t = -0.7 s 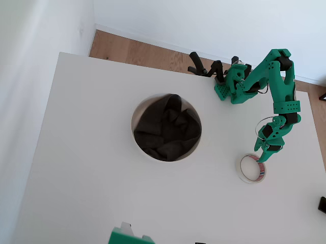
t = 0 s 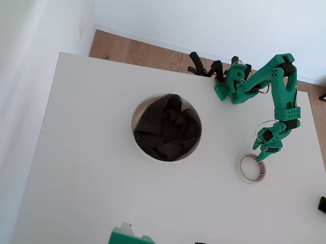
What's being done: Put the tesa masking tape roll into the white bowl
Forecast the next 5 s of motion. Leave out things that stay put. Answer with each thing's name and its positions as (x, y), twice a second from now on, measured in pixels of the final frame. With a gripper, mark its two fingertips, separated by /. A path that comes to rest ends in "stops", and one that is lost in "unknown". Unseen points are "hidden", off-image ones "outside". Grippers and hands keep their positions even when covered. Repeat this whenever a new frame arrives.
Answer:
tesa masking tape roll: (251, 168) (257, 167) (263, 166) (260, 159) (215, 128) (177, 127) (151, 130) stops
green robot gripper: (256, 161)/(254, 149) (259, 158)/(257, 149) (262, 154)/(261, 149) (257, 147)/(256, 144) (219, 121)/(220, 119) (186, 121)/(186, 119) (165, 122)/(166, 119) (170, 125)/(170, 123) (219, 133)/(219, 132) (255, 126)/(254, 125) (250, 123)/(249, 122)

